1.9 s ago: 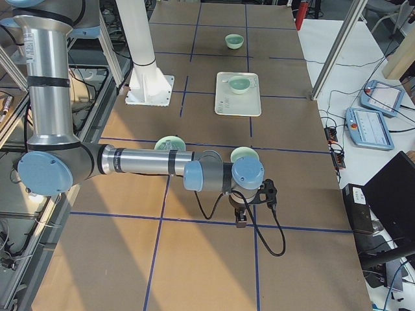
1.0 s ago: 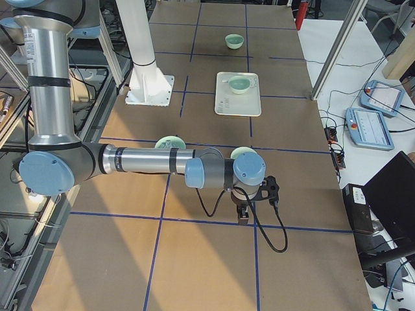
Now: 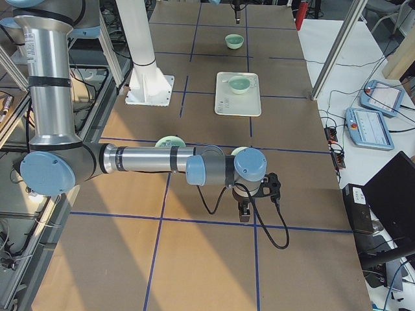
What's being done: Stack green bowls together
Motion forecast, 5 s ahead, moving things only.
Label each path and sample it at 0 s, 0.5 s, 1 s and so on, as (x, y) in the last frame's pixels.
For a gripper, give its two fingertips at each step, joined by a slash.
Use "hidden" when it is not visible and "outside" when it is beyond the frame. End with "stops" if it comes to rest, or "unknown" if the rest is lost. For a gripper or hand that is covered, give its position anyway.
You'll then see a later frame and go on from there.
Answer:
empty green bowl: (234, 41) (234, 41) (234, 41) (234, 41) (234, 41) (238, 39) (243, 37) (248, 34) (247, 45) (245, 58) (243, 68)
empty green bowl: (244, 159) hidden hidden hidden (244, 159) (244, 159) (244, 159) (244, 159) (245, 156) (246, 152) (249, 147)
robot's left gripper: (236, 18)/(237, 23) (234, 30)/(235, 35) (232, 34)/(233, 39) (233, 37)/(233, 39) (232, 37)/(232, 37) (233, 31)/(233, 31) (241, 27)/(241, 27) (243, 29)/(243, 29) (241, 38)/(241, 38) (239, 51)/(239, 51) (237, 67)/(237, 67)
robot's right gripper: (240, 192)/(242, 216) (241, 191)/(243, 214) (244, 183)/(247, 206) (250, 172)/(249, 194) (253, 164)/(253, 185) (258, 163)/(257, 182) (252, 164)/(250, 182) (246, 164)/(245, 180) (244, 167)/(244, 175) (244, 167)/(244, 167) (249, 156)/(249, 157)

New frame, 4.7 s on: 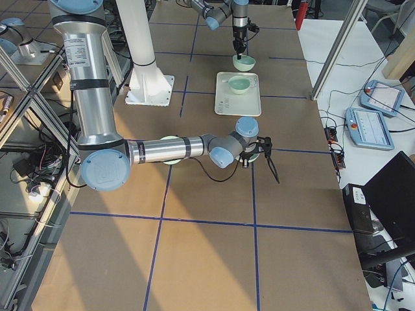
empty green bowl: (244, 63) (242, 70) (241, 78) (240, 82) stops
empty green bowl: (246, 151) (250, 145) (253, 139) (257, 130) (260, 113) (258, 92) (251, 86) (244, 79) (241, 79) stops
robot's left gripper: (238, 58)/(238, 58) (236, 69)/(236, 70) (235, 73)/(236, 74) (236, 72)/(239, 74) (243, 55)/(248, 59) (248, 35)/(251, 40) (253, 22)/(254, 28) (253, 19)/(254, 25) (253, 19)/(254, 25) (253, 19)/(254, 25) (251, 16)/(251, 23)
robot's right gripper: (245, 163)/(245, 163) (251, 153)/(251, 154) (253, 149)/(253, 149) (256, 139)/(256, 140) (259, 113)/(259, 114) (250, 94)/(250, 95) (243, 84)/(243, 84) (242, 83)/(242, 83) (241, 83)/(241, 84) (244, 77)/(244, 89) (255, 88)/(255, 102)

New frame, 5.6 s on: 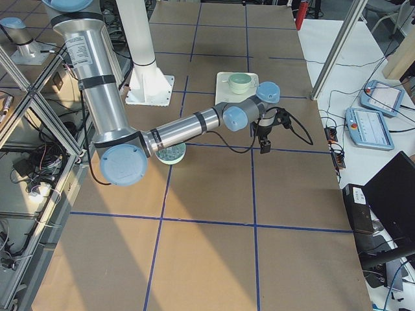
robot's left gripper: (246, 0)/(244, 7) outside/(237, 1) outside/(233, 1) outside/(232, 1) outside/(232, 0) outside stops
robot's right gripper: (257, 131)/(263, 146) (247, 168)/(254, 186) (244, 185)/(248, 206) (241, 192)/(242, 215) (237, 193)/(236, 217) stops

